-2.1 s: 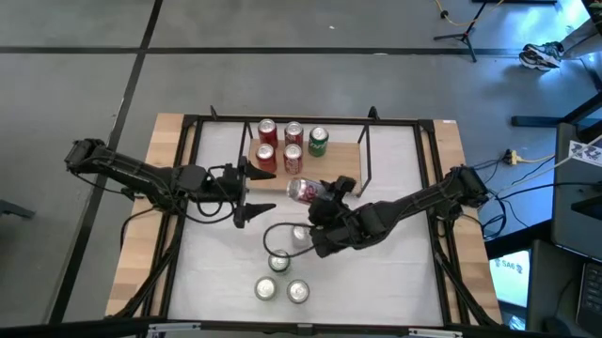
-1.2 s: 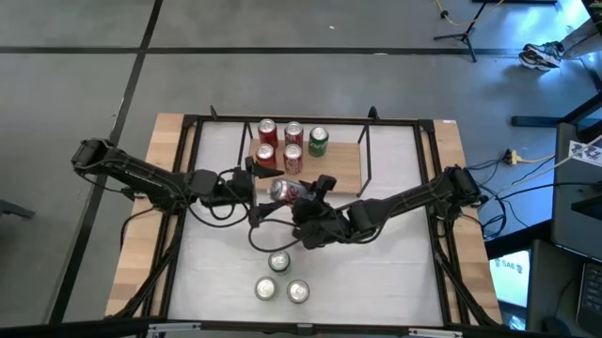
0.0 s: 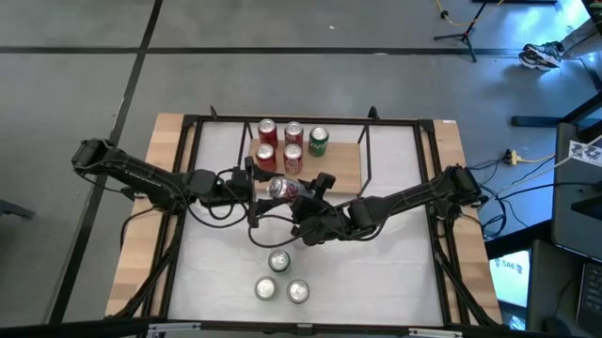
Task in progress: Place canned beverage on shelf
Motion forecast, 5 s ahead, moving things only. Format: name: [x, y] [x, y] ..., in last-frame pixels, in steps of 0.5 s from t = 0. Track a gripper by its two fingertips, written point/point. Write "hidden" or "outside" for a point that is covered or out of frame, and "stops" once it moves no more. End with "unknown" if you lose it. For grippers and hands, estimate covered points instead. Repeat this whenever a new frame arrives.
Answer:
silver Diet Coke can: [288, 189] [289, 189] [289, 190] [290, 190] [293, 190] [312, 177] [334, 168] [342, 164] stops
robot's left gripper: [285, 177]/[287, 196] [285, 177]/[287, 196] [285, 177]/[287, 196] [285, 177]/[287, 197] [286, 175]/[287, 195] [310, 163]/[312, 183] [342, 158]/[342, 176] [346, 150]/[347, 166] stops
robot's right gripper: [289, 202]/[298, 183] [292, 203]/[301, 184] [292, 204]/[301, 184] [291, 208]/[302, 182] [317, 213]/[324, 186] [348, 185]/[359, 157] [368, 186]/[374, 155] [375, 183]/[379, 152] [366, 175]/[367, 144] [356, 179]/[354, 150] [356, 179]/[354, 150]

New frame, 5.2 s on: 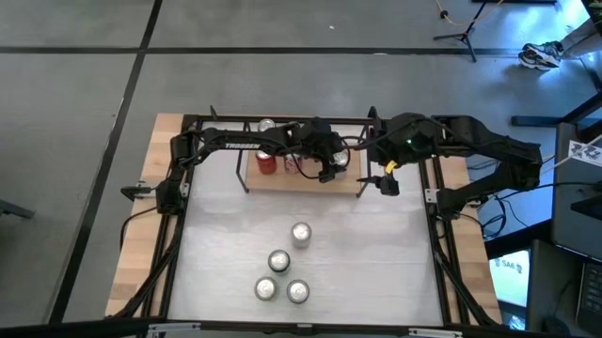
robot's left gripper: [344, 151]/[346, 169] [343, 150]/[346, 170] [341, 142]/[344, 163] [308, 128]/[310, 153] [273, 142]/[276, 168] [270, 148]/[275, 171] stops
robot's right gripper: [356, 179]/[354, 150] [357, 179]/[354, 150] [357, 179]/[355, 150] [356, 179]/[355, 151] [343, 181]/[345, 154] [332, 168]/[338, 144] [334, 166]/[338, 144] [337, 169]/[341, 147] [336, 171]/[339, 150] stops

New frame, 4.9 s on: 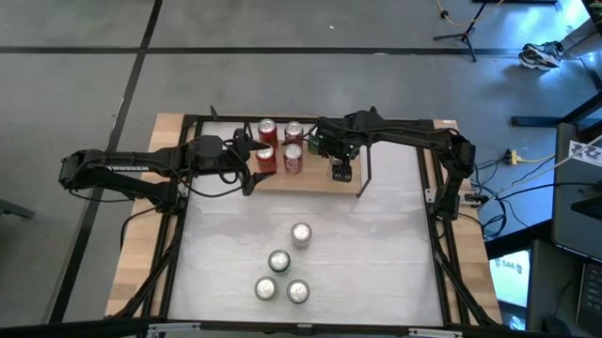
silver Diet Coke can: [339, 165] [341, 156] [343, 141] stops
robot's right gripper: [337, 170]/[340, 153] [341, 161]/[344, 144] [342, 144]/[346, 128] [342, 145]/[345, 128] [342, 145]/[345, 128] [342, 144]/[345, 128] [342, 144]/[345, 128] [341, 146]/[345, 126] [346, 147]/[350, 127] [337, 140]/[341, 117] [324, 170]/[325, 145]

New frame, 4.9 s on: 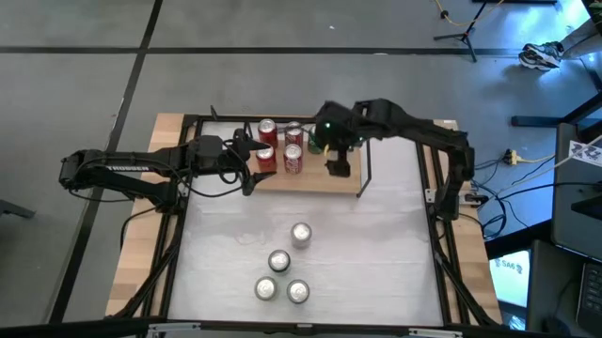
robot's left gripper: [271, 147]/[277, 171] [271, 147]/[277, 171] [271, 147]/[277, 171] [273, 151]/[277, 175] [274, 157]/[276, 182] [275, 167]/[275, 193] [275, 171]/[274, 196] stops
robot's right gripper: [325, 163]/[327, 139] [318, 195]/[317, 168] [316, 216]/[316, 189] [308, 245]/[306, 215] [296, 294]/[292, 262] [289, 301]/[293, 271] [287, 302]/[296, 274] [288, 301]/[297, 273] [290, 302]/[300, 276] stops

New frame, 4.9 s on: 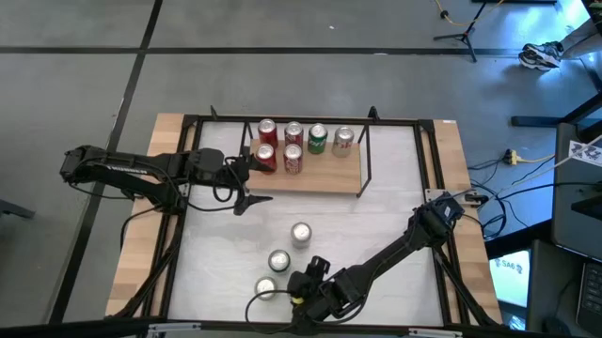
silver beverage can: [297, 291] [297, 291] hidden hidden hidden hidden [337, 232] [333, 229] stops
robot's right gripper: [291, 300]/[299, 277] [295, 302]/[301, 281] [306, 297]/[309, 276] [323, 286]/[324, 264] [334, 274]/[334, 253] [342, 258]/[340, 238] [339, 248]/[332, 229] [335, 244]/[326, 226] stops

